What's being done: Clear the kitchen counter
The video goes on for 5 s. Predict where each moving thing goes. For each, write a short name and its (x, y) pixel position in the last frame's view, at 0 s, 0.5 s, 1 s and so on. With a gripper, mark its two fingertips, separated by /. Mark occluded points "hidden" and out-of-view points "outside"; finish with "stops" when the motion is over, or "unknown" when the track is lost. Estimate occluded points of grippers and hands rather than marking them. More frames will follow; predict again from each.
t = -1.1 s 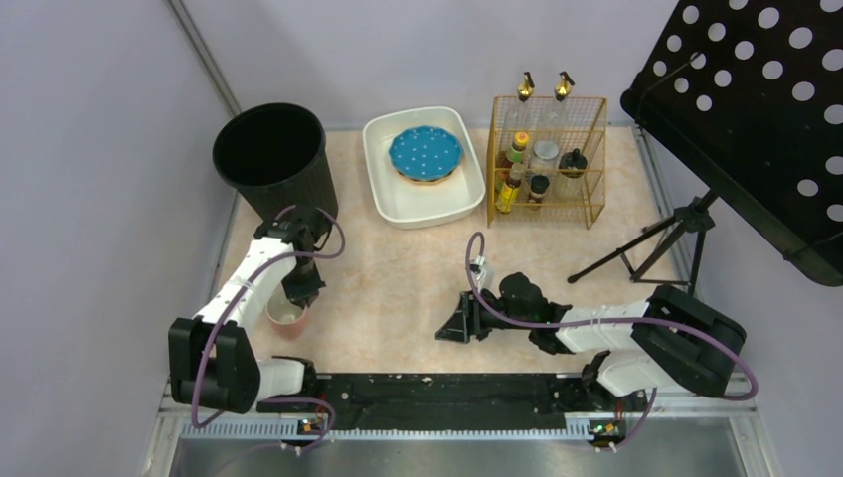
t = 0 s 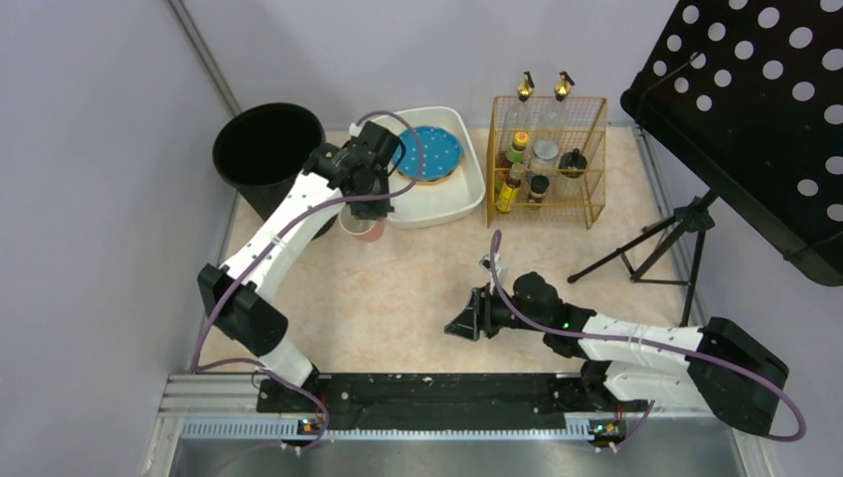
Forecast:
pink mug: (364, 221) (384, 183) (388, 177) (391, 184) (395, 191) stops
robot's left gripper: (377, 217)/(378, 217) (403, 166)/(404, 166) (400, 172)/(402, 172) (407, 184)/(408, 184) (408, 188)/(409, 188) (406, 193)/(407, 193) (402, 194)/(416, 194) (400, 189)/(418, 188) (387, 175)/(425, 176) (381, 206)/(420, 210) (365, 228)/(403, 231)
robot's right gripper: (445, 328)/(454, 323) (448, 330)/(458, 325) (448, 331)/(458, 326) (449, 333)/(459, 328) (447, 335)/(457, 330) (447, 337)/(457, 332) (447, 337)/(457, 332) (444, 335)/(455, 330) (444, 322)/(466, 310) (453, 303)/(483, 291) (484, 267)/(522, 264)

